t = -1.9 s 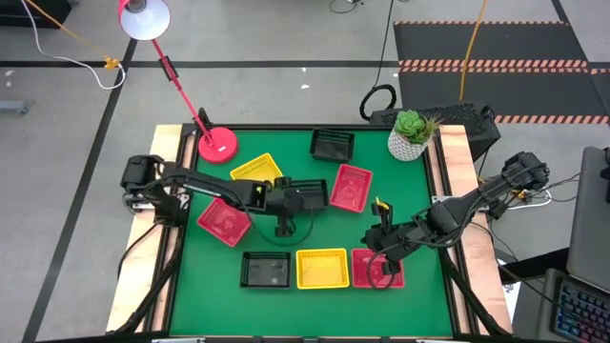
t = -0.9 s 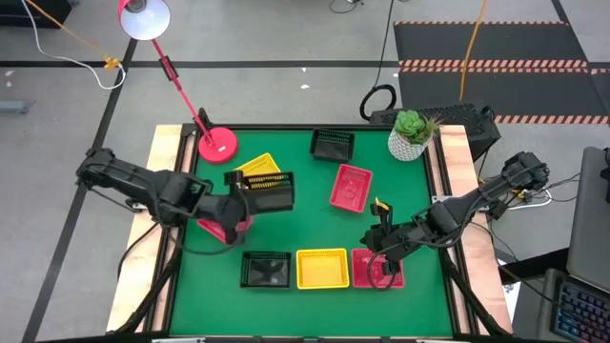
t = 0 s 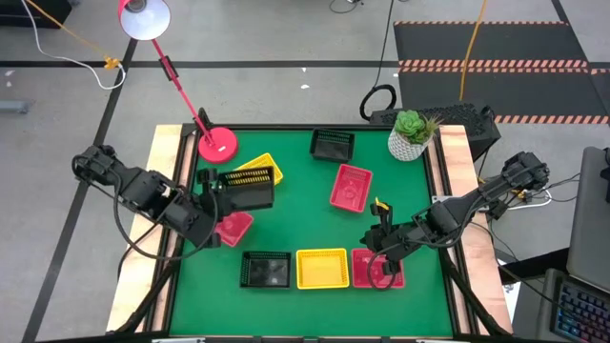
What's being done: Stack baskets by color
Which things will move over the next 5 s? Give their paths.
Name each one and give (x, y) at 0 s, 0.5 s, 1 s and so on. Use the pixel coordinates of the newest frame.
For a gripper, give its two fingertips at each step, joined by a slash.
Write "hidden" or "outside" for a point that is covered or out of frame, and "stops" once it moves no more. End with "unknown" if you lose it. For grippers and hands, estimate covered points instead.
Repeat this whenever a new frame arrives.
black plastic basket: (247, 189) (253, 213) (258, 236) (262, 256) (264, 268) stops
robot's left gripper: (237, 208)/(237, 208) (240, 228)/(240, 229) (242, 257)/(242, 257) (247, 283)/(247, 283) (252, 284)/(252, 285) (255, 285)/(255, 285) (255, 284)/(255, 285) (257, 284)/(257, 284) (257, 282)/(257, 286) (259, 284)/(258, 294) (267, 263)/(267, 273)

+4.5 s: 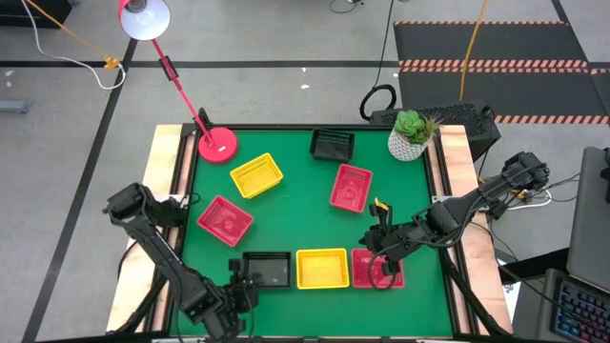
robot's left gripper: (259, 284)/(258, 294) (267, 263)/(267, 273) (269, 248)/(270, 256) stops
robot's right gripper: (358, 242)/(358, 242) (358, 242)/(358, 242) (360, 220)/(360, 220) (361, 188)/(359, 184) (365, 180)/(362, 174) (369, 184)/(365, 179) (370, 184)/(364, 177) (371, 187)/(366, 182) stops

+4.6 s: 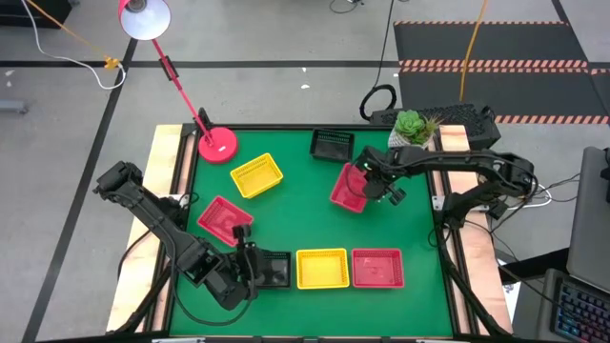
pink plastic basket: (351, 188) (351, 186) (352, 184) (358, 193) (365, 205) (375, 218) (385, 235) (384, 248) (378, 264) stops
robot's right gripper: (371, 187)/(367, 184) (369, 187)/(368, 185) (367, 187)/(367, 187) (375, 206)/(375, 206) (379, 217)/(379, 216) (388, 237)/(388, 236) (399, 258)/(399, 257) (397, 268)/(397, 268) (391, 283)/(391, 283) stops

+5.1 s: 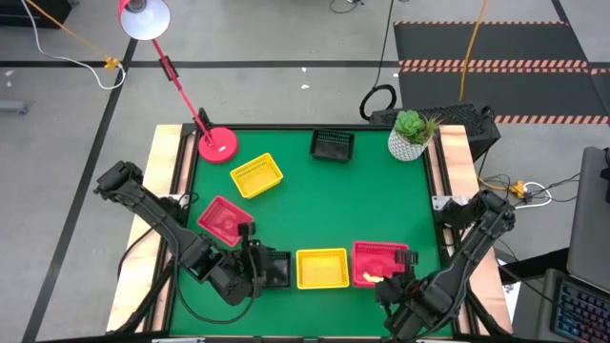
robot's right gripper: (394, 282)/(394, 282) (396, 278)/(396, 278) (393, 280)/(393, 279) (391, 282)/(391, 281) (392, 282)/(392, 282) (389, 283)/(389, 281) (391, 280)/(391, 278) (390, 282)/(390, 279) (390, 288)/(389, 275) (387, 283)/(387, 271) (379, 250)/(380, 237)

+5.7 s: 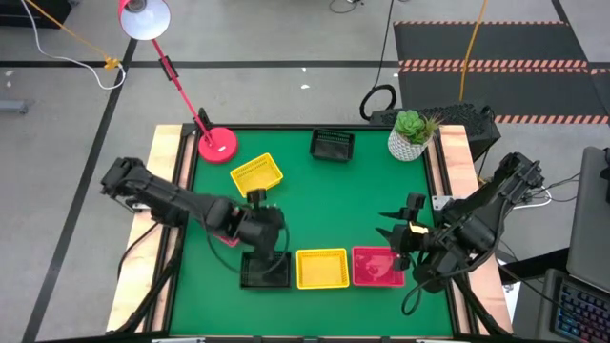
yellow plastic basket: (256, 175) (256, 175) (256, 175) (256, 175) (256, 175) (256, 175) (258, 176) (261, 177) (268, 182) (284, 194) (299, 205)
robot's left gripper: (278, 218)/(279, 226) (261, 190)/(264, 197) (254, 190)/(259, 195) (251, 191)/(255, 196) (249, 191)/(253, 196) (249, 191)/(253, 196) (251, 191)/(253, 193) (252, 193)/(252, 193) (264, 196)/(264, 197) (279, 213)/(279, 214) (282, 223)/(282, 224)

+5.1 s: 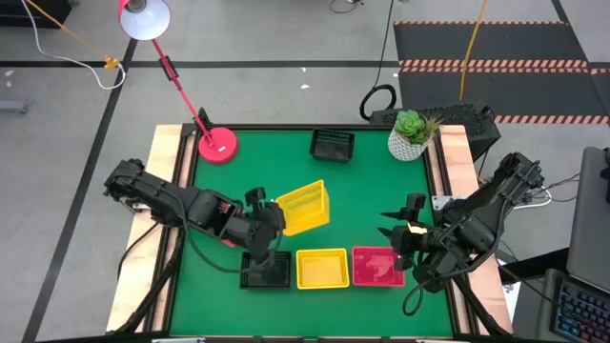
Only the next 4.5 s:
yellow plastic basket: (302, 208) (316, 230) (322, 246) (322, 256) (323, 264) (322, 264) (321, 265) (317, 263) stops
robot's left gripper: (284, 226)/(285, 226) (299, 249)/(299, 249) (303, 258)/(303, 259) (305, 276)/(305, 277) (308, 285)/(308, 285) (309, 285)/(309, 285) (307, 284)/(308, 285) (303, 281)/(303, 281) (303, 277)/(303, 278) (305, 276)/(306, 281)
robot's right gripper: (378, 226)/(380, 213) (381, 222)/(384, 209) (388, 216)/(392, 203) stops

